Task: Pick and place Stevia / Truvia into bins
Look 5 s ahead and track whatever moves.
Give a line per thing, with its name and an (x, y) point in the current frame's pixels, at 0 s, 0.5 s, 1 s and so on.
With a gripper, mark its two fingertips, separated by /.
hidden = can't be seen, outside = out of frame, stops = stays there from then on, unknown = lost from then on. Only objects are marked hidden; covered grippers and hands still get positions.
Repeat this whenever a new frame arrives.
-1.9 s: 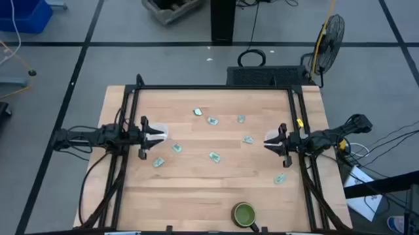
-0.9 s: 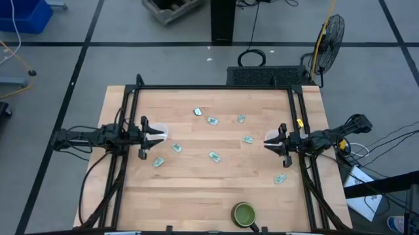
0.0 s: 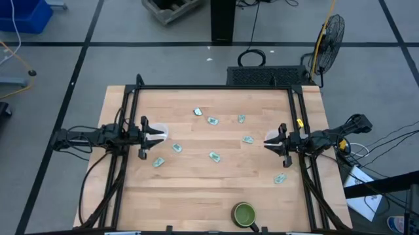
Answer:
robot's left gripper: (164, 133)/(164, 140) (164, 133)/(164, 140) (164, 133)/(164, 140) (164, 133)/(164, 140) (164, 133)/(164, 140) (164, 133)/(164, 140) (163, 132)/(163, 139) (162, 128)/(161, 135) (157, 119)/(158, 125) (155, 102)/(158, 107) (151, 83)/(157, 87)
robot's right gripper: (264, 146)/(264, 143) (264, 146)/(264, 143) (264, 146)/(264, 143) (264, 146)/(264, 143) (264, 146)/(264, 143) (264, 146)/(264, 143) (264, 146)/(264, 143) (265, 145)/(265, 141) (268, 130)/(269, 127) (260, 111)/(262, 108) (243, 113)/(245, 108)

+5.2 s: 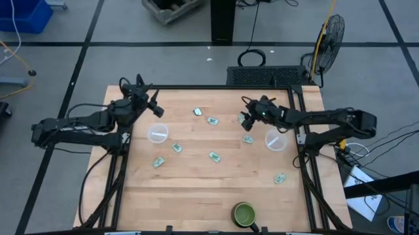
green sweetener packet: (241, 119) (241, 119) (241, 119) (241, 119) (242, 119) (246, 122) hidden hidden hidden hidden (274, 143)
robot's left gripper: (153, 84)/(159, 88) (154, 85)/(160, 90) (154, 85)/(160, 90) (154, 85)/(160, 90) (154, 85)/(160, 90) (154, 85)/(160, 90) (154, 87)/(160, 91) (154, 87)/(160, 91) (162, 93)/(167, 98) (179, 108)/(183, 113) (191, 111)/(194, 116)
robot's right gripper: (241, 112)/(245, 107) (241, 117)/(244, 112) (242, 119)/(245, 114) (242, 118)/(245, 116) (242, 118)/(243, 118) (252, 123)/(252, 123) (273, 141)/(273, 141) (276, 141)/(277, 140) (274, 140)/(277, 137) (254, 131)/(256, 127) (250, 120)/(253, 116)

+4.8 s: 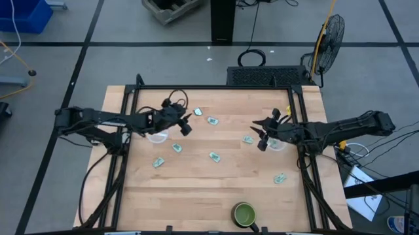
robot's left gripper: (188, 109)/(192, 114) (195, 114)/(197, 118) (196, 112)/(199, 117) (198, 112)/(200, 116) (195, 115)/(197, 117) (193, 117)/(193, 117) (171, 124)/(171, 125) (159, 139)/(159, 140) (157, 136)/(159, 138) (160, 136)/(162, 138) (160, 136)/(162, 139)
robot's right gripper: (251, 126)/(253, 122) (251, 109)/(253, 105) (255, 95)/(258, 92) (251, 97)/(254, 93) (246, 102)/(249, 98) stops

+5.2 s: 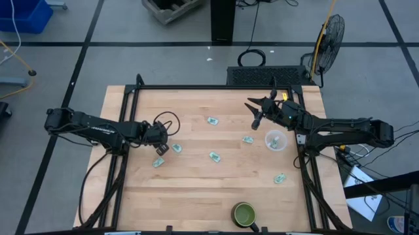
robot's left gripper: (160, 137)/(162, 139) (173, 130)/(174, 133) (185, 139)/(186, 144) (179, 140)/(180, 149) (179, 144)/(180, 152) (179, 146)/(180, 154) (179, 146)/(179, 148) (172, 135)/(172, 135) (161, 142)/(161, 142) (160, 142)/(160, 144) (152, 138)/(152, 142)
robot's right gripper: (245, 103)/(248, 99) (245, 103)/(248, 99) (241, 112)/(243, 106) (238, 113)/(241, 106) stops

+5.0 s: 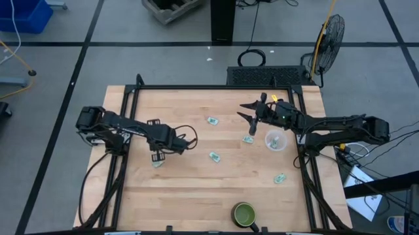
robot's left gripper: (152, 138)/(152, 142) (149, 160)/(150, 164) (149, 157)/(151, 159) (152, 160)/(154, 162) (154, 160)/(156, 163) (154, 162)/(155, 164) (156, 161)/(157, 163) (157, 164)/(158, 166) (160, 166)/(161, 168) (160, 164)/(162, 166) (161, 162)/(163, 164)

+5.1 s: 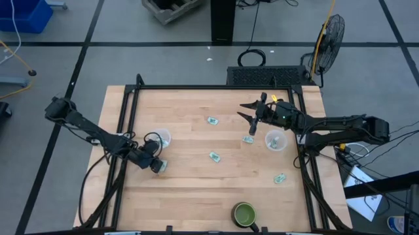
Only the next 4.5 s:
green sweetener packet: (162, 166) (164, 167) (169, 167) hidden (168, 139) (169, 137) (166, 138) stops
robot's left gripper: (161, 162)/(163, 164) (162, 164)/(164, 166) (170, 165)/(170, 165) (165, 139)/(165, 139) (163, 135)/(163, 135) (164, 131)/(166, 134) (178, 118)/(180, 122) (183, 114)/(184, 118) stops
robot's right gripper: (238, 111)/(240, 105) (238, 111)/(240, 105) (238, 111)/(240, 104) (238, 110)/(240, 104) (238, 110)/(240, 104) (235, 113)/(237, 107) (224, 123)/(226, 116) (211, 124)/(213, 117) stops

